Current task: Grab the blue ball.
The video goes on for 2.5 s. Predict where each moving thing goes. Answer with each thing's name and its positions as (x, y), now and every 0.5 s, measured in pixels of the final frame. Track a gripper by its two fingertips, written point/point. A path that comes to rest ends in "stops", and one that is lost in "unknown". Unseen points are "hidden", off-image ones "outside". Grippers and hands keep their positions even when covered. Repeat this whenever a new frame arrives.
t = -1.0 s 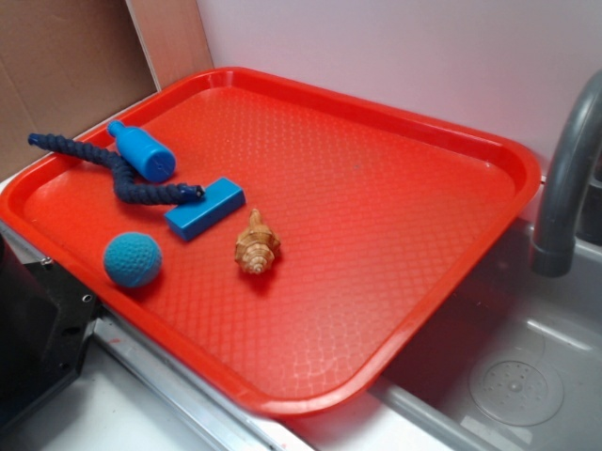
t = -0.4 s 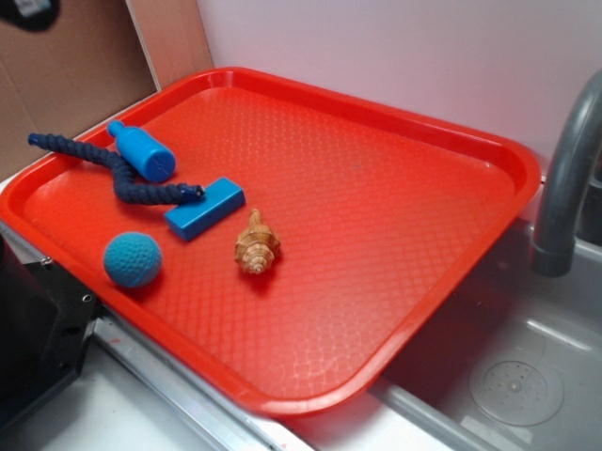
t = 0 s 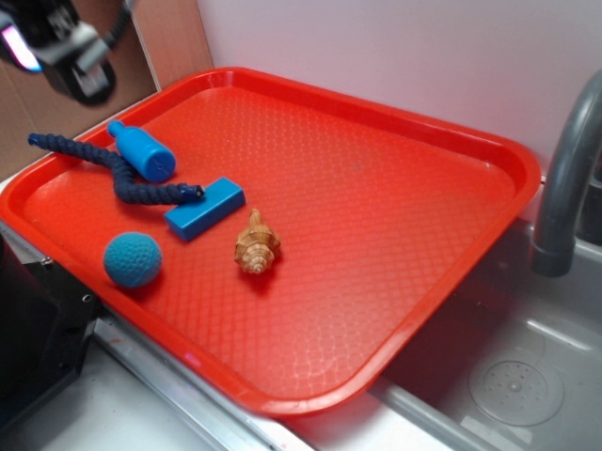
blue crocheted ball: (133, 260) (133, 260) (133, 260) (130, 257) (134, 234) (137, 210)
robot's right gripper: (45, 66)/(97, 87) (90, 152)/(137, 181) (121, 206)/(167, 241) (128, 253)/(169, 296) (117, 261)/(157, 293) (126, 235)/(152, 258)

